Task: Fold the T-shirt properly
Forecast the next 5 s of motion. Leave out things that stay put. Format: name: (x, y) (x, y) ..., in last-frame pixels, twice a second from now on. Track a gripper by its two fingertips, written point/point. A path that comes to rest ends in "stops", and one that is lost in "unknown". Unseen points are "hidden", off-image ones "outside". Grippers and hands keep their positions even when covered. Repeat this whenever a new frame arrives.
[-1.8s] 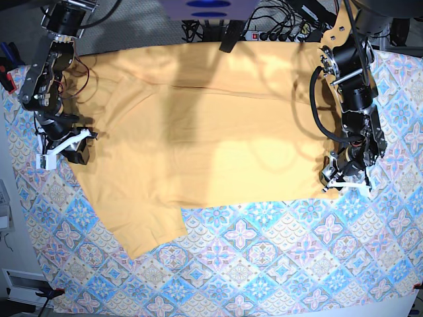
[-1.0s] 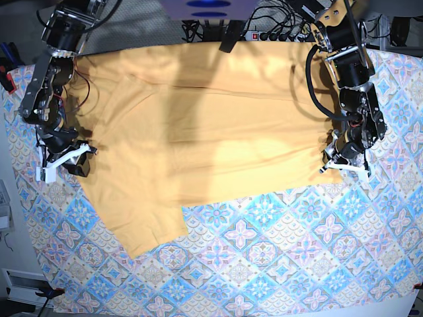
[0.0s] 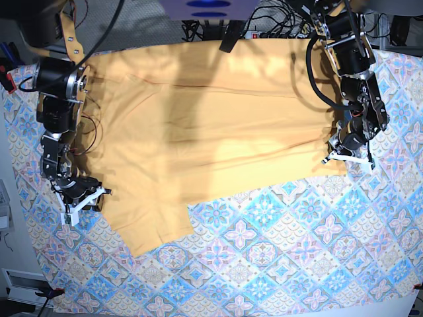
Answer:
yellow T-shirt: (196, 127) (196, 127) (196, 127) (196, 127) (196, 127) (196, 127) (196, 127) (196, 127) (196, 126) (196, 120) (193, 113)
robot's left gripper: (329, 152)/(328, 153) (329, 152)/(328, 152) (329, 152)/(328, 152) (329, 152)/(328, 153) (330, 156)/(330, 157) (330, 155)/(330, 156) (330, 155)/(330, 156) (330, 155)/(330, 156) (330, 155)/(330, 156) (337, 159)/(337, 159) (342, 145)/(341, 145)
robot's right gripper: (102, 201)/(92, 200) (101, 188)/(92, 187) (100, 178)/(94, 177) (105, 170)/(104, 170) (93, 179)/(91, 179) (95, 185)/(82, 182) (99, 179)/(86, 178) (107, 177)/(106, 177) (96, 180)/(95, 180) (80, 175)/(79, 175) (73, 163)/(72, 163)

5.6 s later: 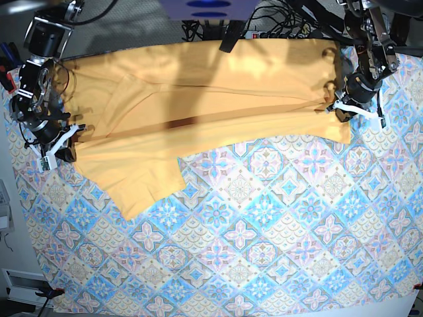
yellow T-shirt: (189, 105) (187, 102) (185, 99) (185, 99) (186, 99) (187, 99) (189, 99) (190, 98) (190, 98) (191, 97) (192, 92)
robot's left gripper: (336, 116)/(335, 116) (334, 99)/(334, 99) (330, 85)/(330, 85) (331, 83)/(324, 86) (331, 83)/(323, 86) (331, 83)/(323, 87) (331, 81)/(318, 87) (331, 81)/(314, 90) (328, 83)/(312, 93) stops
robot's right gripper: (72, 152)/(71, 152) (73, 141)/(72, 141) (73, 141)/(73, 141) (74, 140)/(73, 140) (79, 159)/(70, 160) (119, 177)/(111, 179) (122, 177)/(111, 178) (115, 175)/(104, 175) (117, 173)/(106, 173) (122, 171)/(122, 171) (91, 153)/(90, 153)

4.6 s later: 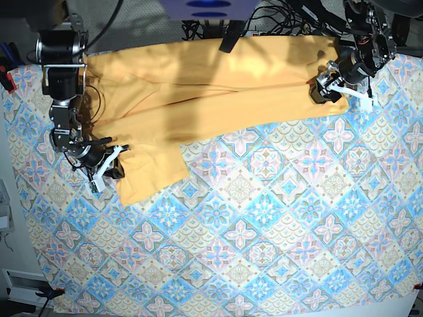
yellow T-shirt: (191, 97) (192, 91) (193, 89) (194, 89) (194, 89) (194, 89) (194, 89) (194, 89) (194, 89) (195, 90) (197, 92)
robot's left gripper: (326, 82)/(310, 93) (326, 83)/(310, 93) (325, 85)/(310, 95) (326, 85)/(310, 95) (326, 84)/(310, 95) (342, 77)/(327, 89) (352, 77)/(337, 89) (337, 81)/(322, 93) (332, 83)/(325, 88) (328, 88)/(324, 91) (334, 111)/(332, 112)
robot's right gripper: (119, 168)/(119, 169) (83, 143)/(83, 143) (83, 109)/(83, 109) (72, 105)/(72, 106) (74, 104)/(67, 106) (115, 110)/(108, 114) (147, 104)/(140, 110) stops

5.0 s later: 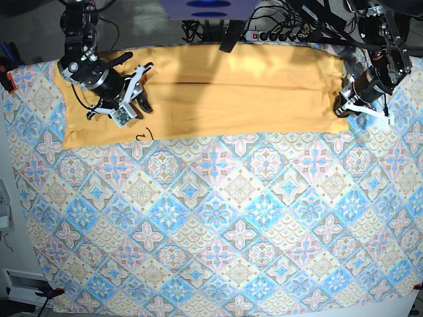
yellow T-shirt: (197, 92) (194, 99) (175, 98) (171, 98) stops
robot's left gripper: (334, 111)/(332, 112) (307, 121)/(306, 122) (249, 129)/(248, 129) (241, 127)/(240, 128) (224, 121)/(222, 121) (218, 115)/(207, 112) (245, 95)/(234, 88) (231, 84)/(224, 81) (208, 87)/(205, 85) (264, 85)/(245, 78) (248, 79)/(229, 73)
robot's right gripper: (147, 104)/(140, 110) (139, 107)/(132, 112) (135, 105)/(128, 110) (135, 105)/(127, 110) (135, 105)/(127, 110) (135, 105)/(128, 110) stops

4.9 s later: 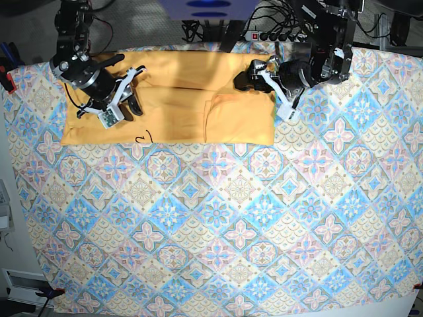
yellow T-shirt: (168, 98) (168, 98) (168, 98) (168, 98) (168, 98) (168, 98) (168, 98) (178, 99) (200, 100) (208, 101) (212, 101)
robot's left gripper: (254, 81)/(235, 76) (219, 78)/(215, 76) (210, 75)/(207, 72) (242, 96)/(227, 83) (290, 92)/(273, 87) (273, 102)/(257, 101) (259, 101)/(245, 99) (256, 98)/(254, 97) (290, 94)/(289, 94) (300, 96)/(298, 96) (299, 96)/(298, 96)
robot's right gripper: (138, 107)/(131, 111) (138, 106)/(131, 111) (139, 106)/(131, 111) (139, 106)/(132, 110) (140, 106)/(133, 111) (141, 106)/(134, 111) (141, 107)/(134, 111) (136, 108)/(128, 112) (116, 107)/(108, 111) (106, 112)/(87, 119) (122, 104)/(104, 109)

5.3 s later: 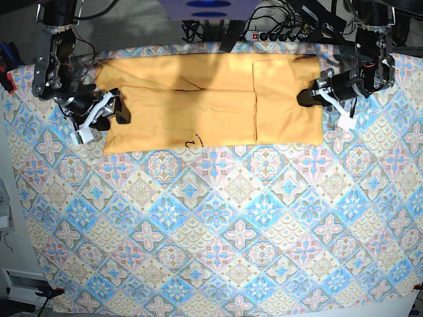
yellow T-shirt: (212, 101) (212, 101) (213, 101) (214, 101) (202, 109) (195, 129) (187, 129) (208, 122) (219, 120) stops
robot's left gripper: (299, 96)/(298, 96) (299, 97)/(297, 97) (299, 97)/(297, 97) (298, 96)/(296, 97) (265, 96)/(263, 96) (262, 114)/(261, 114) (246, 114)/(245, 114) stops
robot's right gripper: (128, 110)/(111, 115) (128, 101)/(112, 105) (138, 99)/(127, 102) (143, 101)/(141, 101) (140, 129)/(137, 130) (128, 144)/(126, 145) (132, 138)/(129, 140) (186, 133)/(183, 135) (226, 120)/(225, 123) (242, 121)/(236, 129) (233, 149)/(224, 157)

